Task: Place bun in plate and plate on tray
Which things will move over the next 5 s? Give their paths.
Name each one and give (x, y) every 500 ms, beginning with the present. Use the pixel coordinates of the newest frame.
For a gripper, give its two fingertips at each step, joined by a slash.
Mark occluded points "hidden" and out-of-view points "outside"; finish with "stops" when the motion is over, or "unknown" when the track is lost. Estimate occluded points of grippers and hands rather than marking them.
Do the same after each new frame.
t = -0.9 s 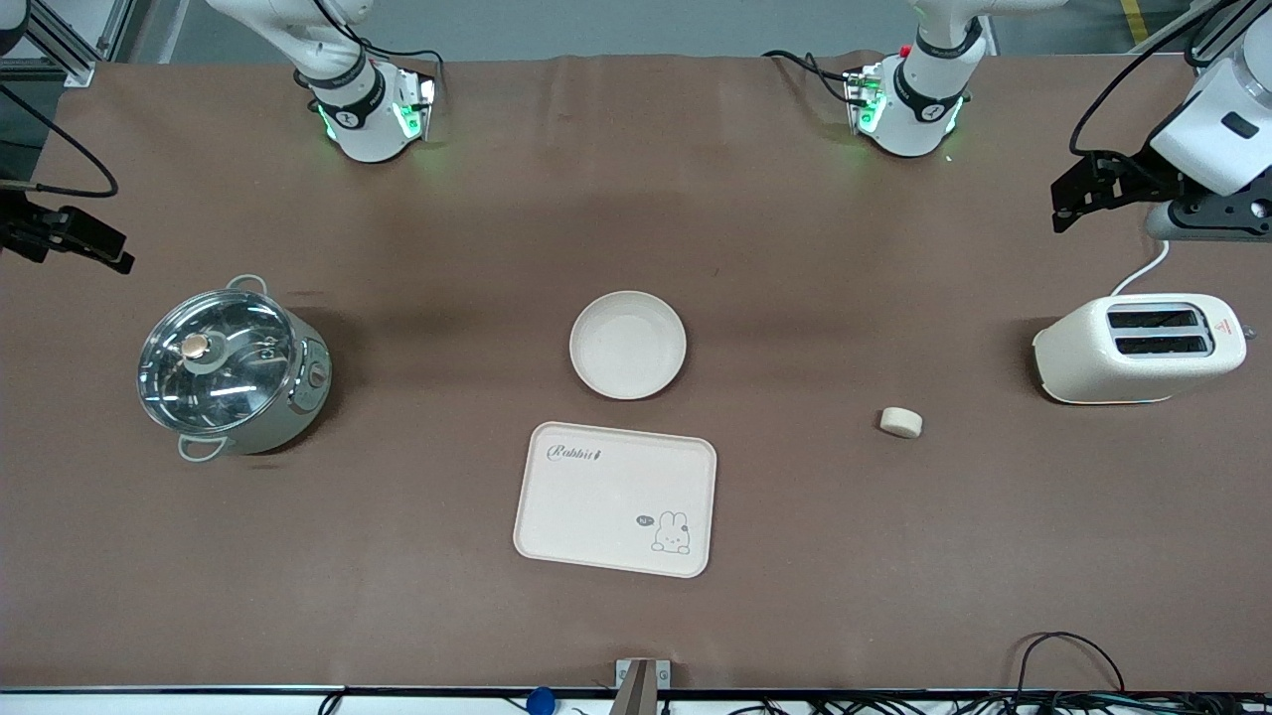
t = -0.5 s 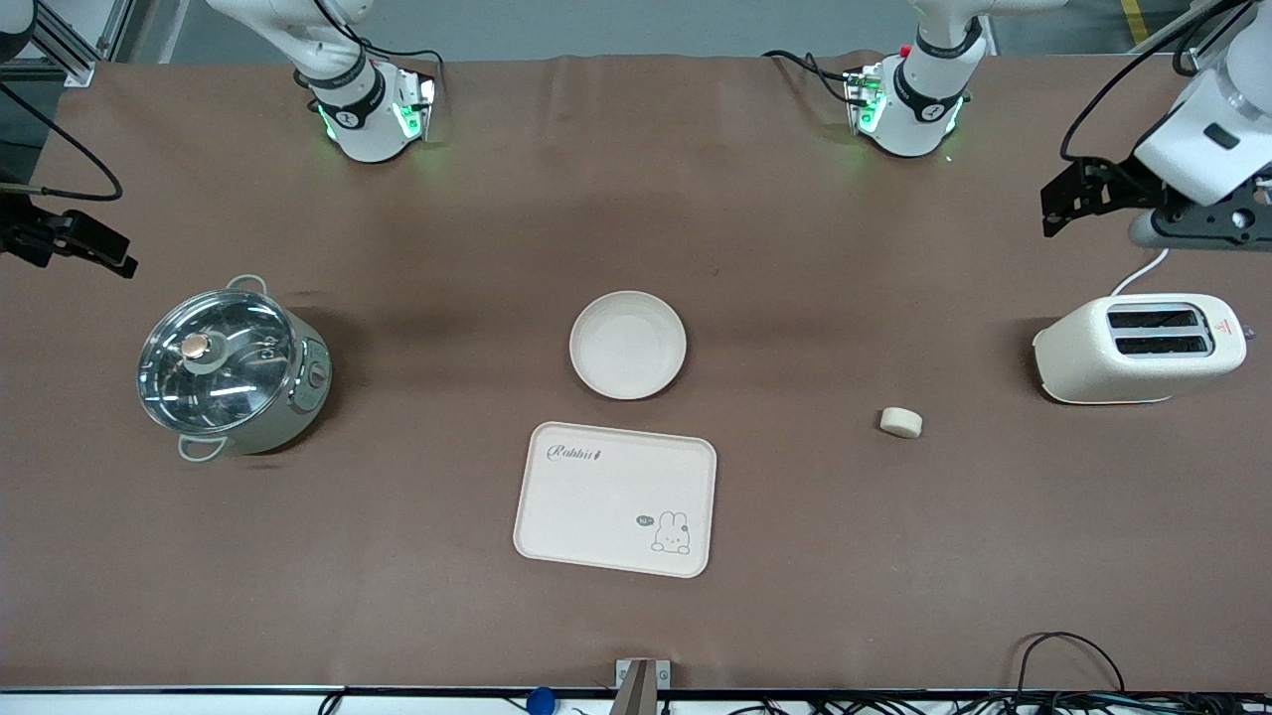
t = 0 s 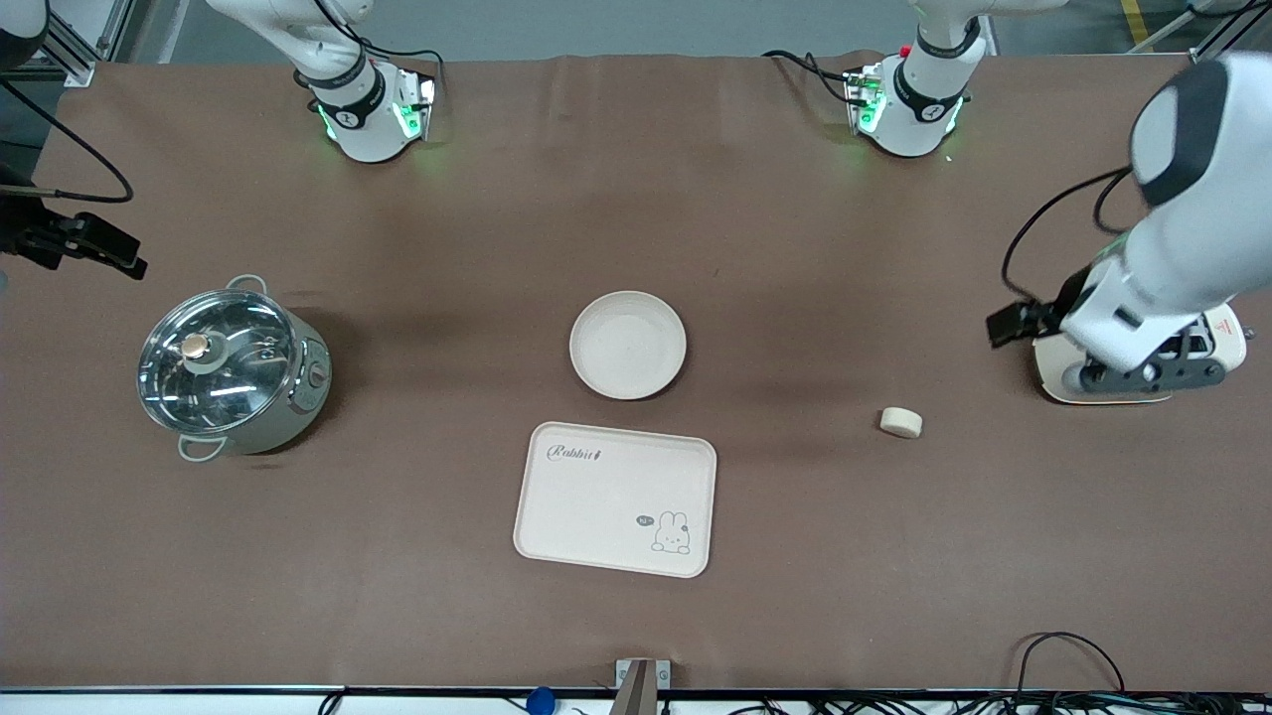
small white bun: (900, 421) (900, 421) (900, 421) (900, 421) (792, 393) hidden hidden hidden (645, 358) (652, 372) (650, 402)
round cream plate: (628, 344) (628, 344) (628, 344) (628, 344) (628, 344) (628, 344) (628, 344) (628, 347) (631, 354) (639, 365) (637, 394)
robot's left gripper: (997, 340)/(1072, 336) (916, 423)/(967, 397) (894, 440)/(932, 408) (889, 436)/(909, 417) (798, 408)/(808, 396) (675, 360)/(685, 346) (630, 356)/(648, 336) (662, 382)/(701, 344) (861, 373)/(923, 341) (1006, 328)/(1086, 311) (1065, 276)/(1155, 270)
robot's right gripper: (60, 263)/(139, 272) (131, 277)/(204, 279) (268, 328)/(333, 324) (387, 346)/(438, 349) (464, 340)/(512, 344) (516, 335)/(562, 338) (539, 329)/(583, 333) (560, 342)/(587, 344) (575, 348)/(579, 348) (586, 345)/(589, 345) (584, 404)/(586, 405)

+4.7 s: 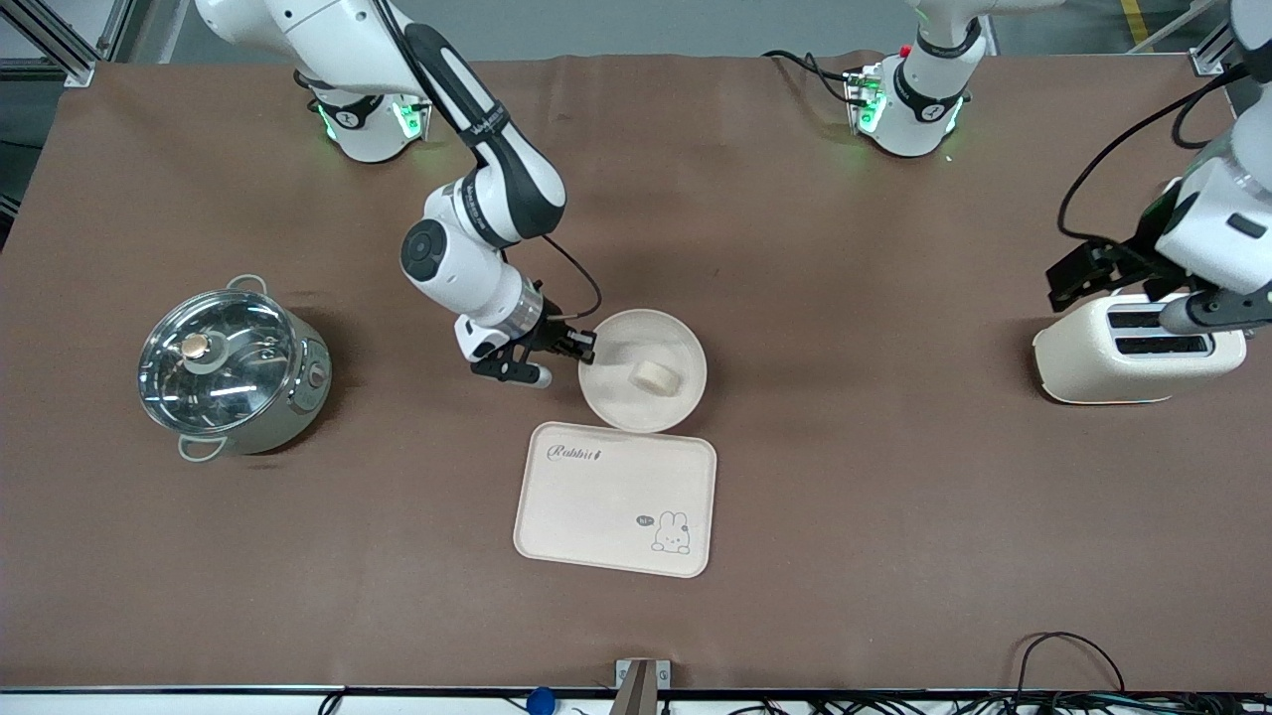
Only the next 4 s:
small white bun: (656, 377) (646, 421) (636, 465) (632, 486) (632, 494) stops
round cream plate: (642, 369) (633, 413) (623, 457) (620, 477) (619, 484) stops
robot's left gripper: (1059, 303)/(1145, 293) (1057, 256)/(1146, 254) (1066, 240)/(1155, 241) (1059, 239)/(1147, 242) (1055, 241)/(1142, 244) (1045, 235)/(1132, 239) (1062, 236)/(1153, 238) stops
robot's right gripper: (587, 360)/(590, 360) (575, 431)/(578, 432) (571, 450)/(574, 450) (563, 468)/(566, 469) (568, 474)/(570, 475) (555, 475)/(574, 481) (543, 486)/(570, 494) (467, 471)/(505, 488) (239, 381)/(282, 389)

